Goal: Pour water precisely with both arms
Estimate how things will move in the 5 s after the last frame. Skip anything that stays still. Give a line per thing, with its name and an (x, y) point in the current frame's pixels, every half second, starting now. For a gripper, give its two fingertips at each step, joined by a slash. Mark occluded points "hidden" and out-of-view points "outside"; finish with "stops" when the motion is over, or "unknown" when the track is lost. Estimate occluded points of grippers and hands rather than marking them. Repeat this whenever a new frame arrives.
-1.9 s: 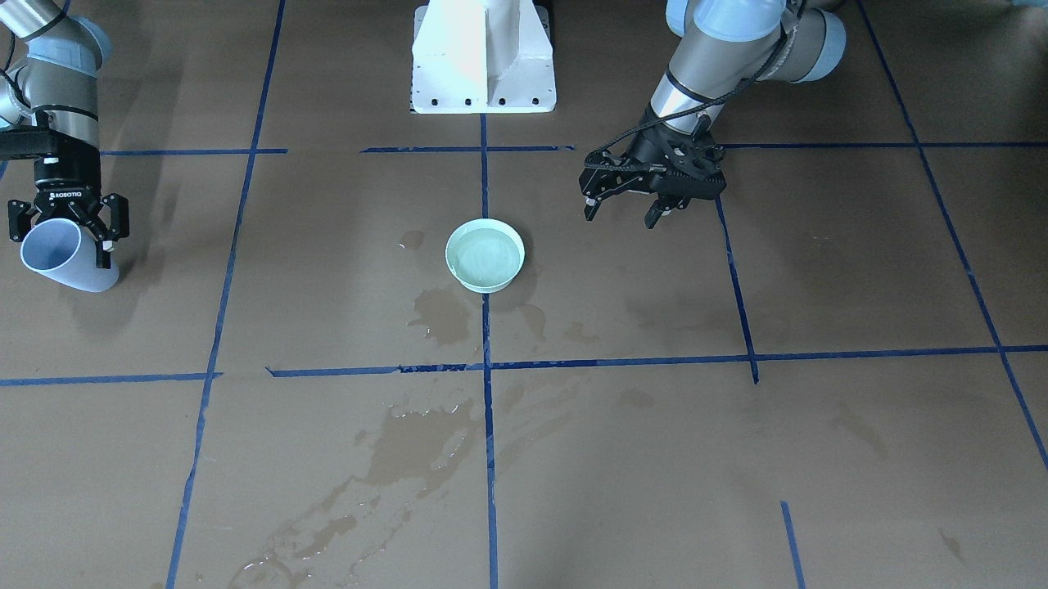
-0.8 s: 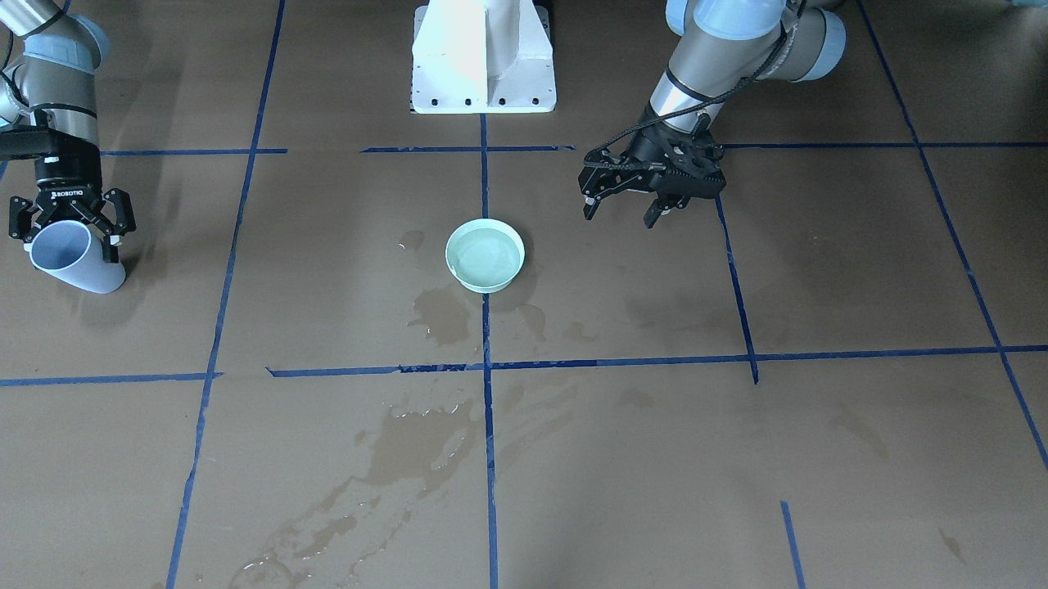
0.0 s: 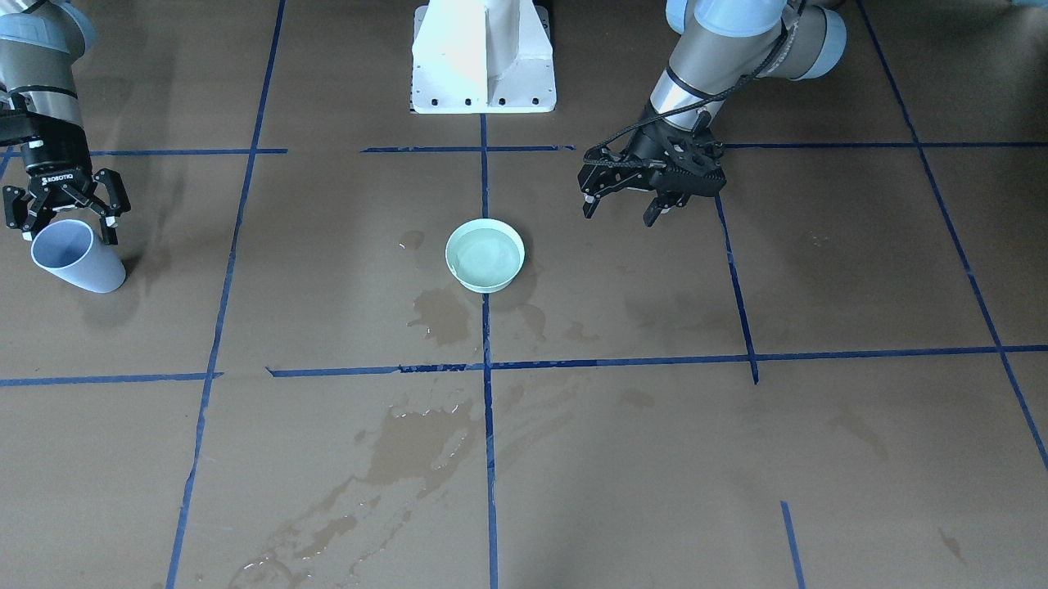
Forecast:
robot's left gripper: (643, 223)/(588, 216) (643, 224)/(588, 217) (643, 225)/(588, 217) (639, 226)/(584, 219) (622, 224)/(567, 219) (597, 217)/(541, 214) (565, 225)/(512, 228) (548, 238)/(497, 244) (531, 252)/(485, 258) (530, 256)/(496, 260) (528, 257)/(510, 259)
robot's right gripper: (110, 246)/(47, 257) (92, 240)/(28, 252) (69, 247)/(4, 260) (34, 258)/outside outside outside outside outside outside outside outside

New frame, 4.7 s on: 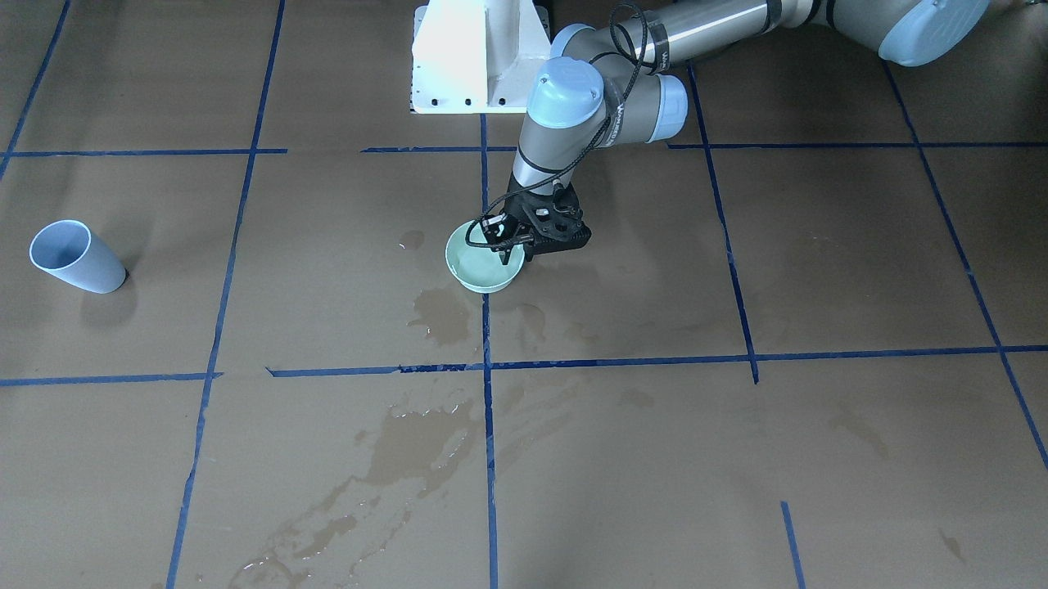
mint green bowl: (485, 255) (486, 258) (486, 260) (518, 252) (574, 254) (648, 260) (728, 256) (802, 245) (825, 244) (842, 245) (850, 245)
robot's left gripper: (527, 257)/(504, 260) (525, 257)/(516, 259) (521, 257)/(520, 257) (549, 244)/(548, 244) (601, 256)/(599, 257) (677, 264)/(676, 264) (757, 263)/(755, 263) (832, 251)/(830, 251) (866, 249)/(865, 249) (879, 250)/(878, 250) (890, 252)/(876, 249)

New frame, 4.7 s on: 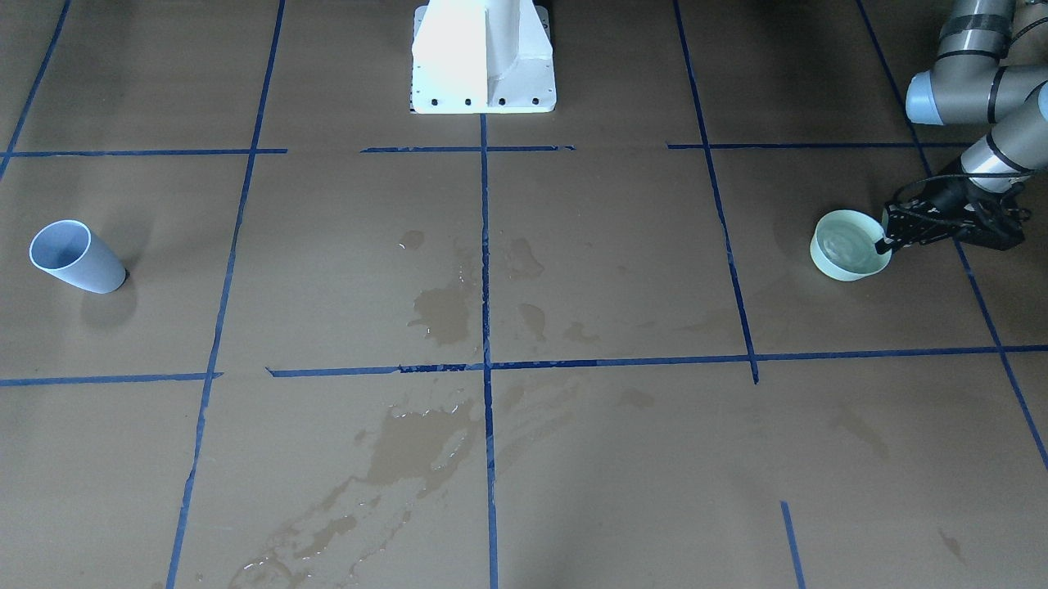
robot's left gripper: (882, 251)/(879, 250) (903, 253)/(877, 248) (946, 256)/(914, 251) (1044, 249)/(991, 240) outside outside outside outside stops

